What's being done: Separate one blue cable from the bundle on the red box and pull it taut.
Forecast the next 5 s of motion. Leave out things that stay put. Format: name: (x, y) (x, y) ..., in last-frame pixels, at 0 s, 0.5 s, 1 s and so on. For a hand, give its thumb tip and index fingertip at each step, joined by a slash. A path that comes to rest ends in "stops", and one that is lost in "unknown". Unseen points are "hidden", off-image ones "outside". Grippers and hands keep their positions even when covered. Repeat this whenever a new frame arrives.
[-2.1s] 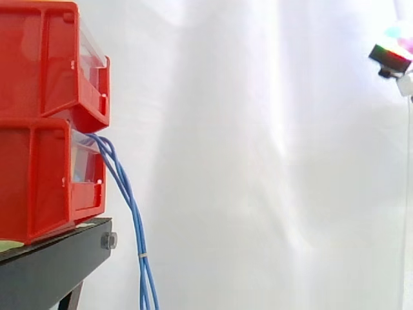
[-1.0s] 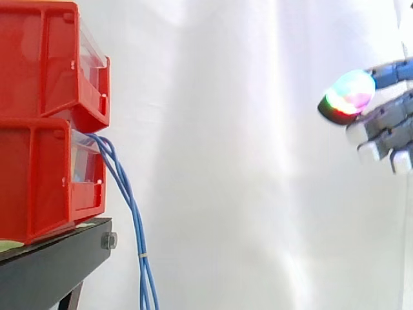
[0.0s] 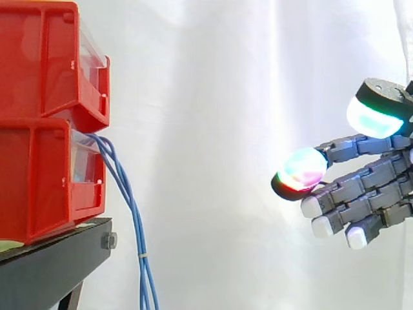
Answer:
blue cable bundle: (135, 212) (135, 212) (135, 212) (135, 212) (137, 211) (144, 211) (153, 209) (171, 202) (190, 195) (205, 190) (210, 185)
five-fingered robot hand: (361, 121)/(297, 173) (330, 160)/(268, 210) (258, 211)/(204, 262) (221, 222)/(165, 273) (203, 229)/(144, 281) (198, 238)/(144, 288) (196, 241)/(146, 287) (205, 222)/(161, 255) (213, 203)/(175, 222) (222, 182)/(189, 209) (229, 165)/(195, 206)

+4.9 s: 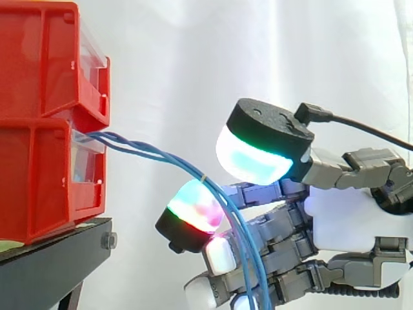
blue cable bundle: (210, 185) (209, 181) (208, 181) (210, 175) (223, 148) (232, 134) (236, 132) (236, 134) (242, 129) (247, 127) (255, 124)
five-fingered robot hand: (231, 160)/(195, 206) (223, 184)/(195, 205) (221, 181)/(195, 205) (214, 163)/(192, 192) (216, 124)/(193, 150) (226, 83)/(196, 132) (222, 94)/(200, 129) (221, 105)/(199, 130) (221, 94)/(206, 128) (222, 89)/(211, 126) (225, 70)/(213, 126)

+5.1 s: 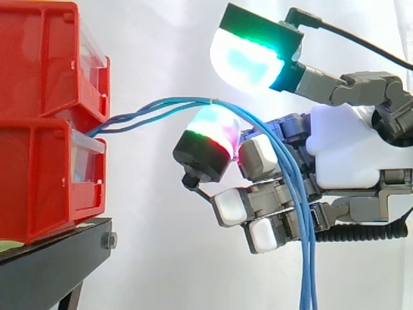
blue cable bundle: (256, 123) (245, 123) (235, 122) (245, 121) (246, 120) (237, 116) (240, 119) stops
five-fingered robot hand: (225, 67)/(214, 126) (224, 93)/(211, 125) (226, 92)/(205, 122) (226, 83)/(212, 123) (225, 85)/(213, 123) (230, 79)/(204, 116) (219, 83)/(206, 119) (222, 74)/(206, 120) (223, 68)/(206, 120) (220, 77)/(205, 120) (216, 85)/(205, 118)

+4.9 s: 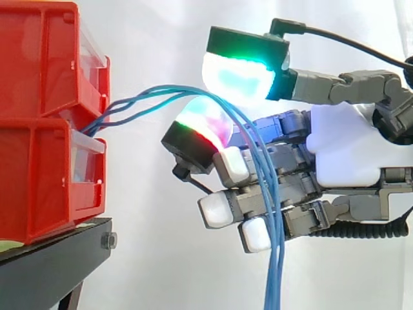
blue cable bundle: (241, 121) (244, 118) (248, 117) (242, 118) (232, 118) (233, 115) (239, 116) (233, 117) (239, 114) (247, 116) (231, 116)
five-fingered robot hand: (217, 85)/(205, 119) (212, 86)/(207, 114) (216, 66)/(209, 114) (223, 79)/(207, 118) (225, 95)/(203, 118) (234, 110)/(203, 115) (224, 77)/(205, 116) (225, 88)/(205, 117) (230, 91)/(206, 114) (222, 77)/(209, 115) (226, 98)/(203, 117)

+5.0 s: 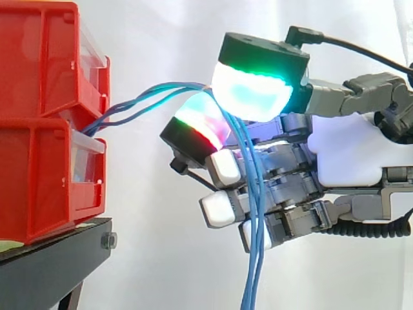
blue cable bundle: (231, 116) (237, 118) (241, 120) (238, 122) (235, 123) (233, 122) (230, 119) (230, 116) (227, 113) (230, 112) (235, 114)
five-fingered robot hand: (226, 98)/(203, 117) (223, 88)/(207, 119) (221, 84)/(208, 121) (220, 88)/(206, 122) (217, 91)/(202, 124) (215, 88)/(201, 122) (218, 73)/(200, 121) (222, 72)/(200, 118) (227, 90)/(196, 115) (225, 75)/(198, 114) (220, 77)/(203, 113)

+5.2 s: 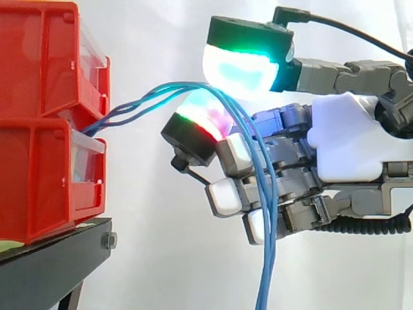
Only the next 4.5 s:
blue cable bundle: (237, 115) (239, 118) (267, 123) (246, 123) (238, 127) (232, 129) (235, 124) (240, 121) (232, 118) (224, 115)
five-fingered robot hand: (217, 77)/(205, 113) (225, 85)/(206, 116) (225, 86)/(212, 122) (225, 90)/(210, 124) (230, 106)/(206, 127) (232, 111)/(202, 128) (227, 81)/(204, 125) (225, 88)/(209, 122) (226, 94)/(204, 120) (226, 99)/(199, 118)

